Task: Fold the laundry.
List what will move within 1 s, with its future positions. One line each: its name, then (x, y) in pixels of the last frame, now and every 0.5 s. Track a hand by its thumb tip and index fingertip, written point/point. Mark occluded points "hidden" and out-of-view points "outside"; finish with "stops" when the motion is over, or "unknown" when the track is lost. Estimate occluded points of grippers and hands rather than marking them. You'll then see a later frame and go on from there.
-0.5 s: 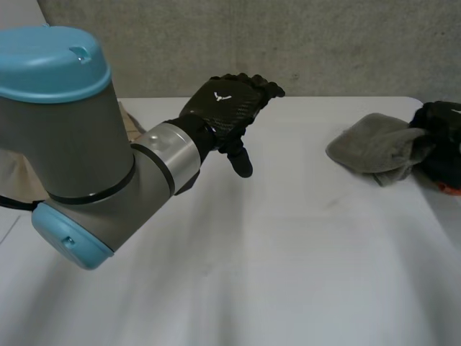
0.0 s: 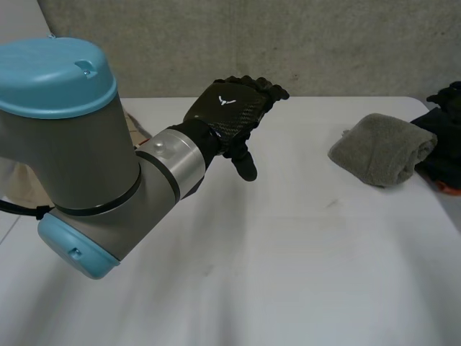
gray towel: (382, 150) (380, 150) (403, 124)
right black-gloved robot hand: (447, 135)/(429, 99) (401, 180)/(371, 133) (425, 118)/(406, 84)

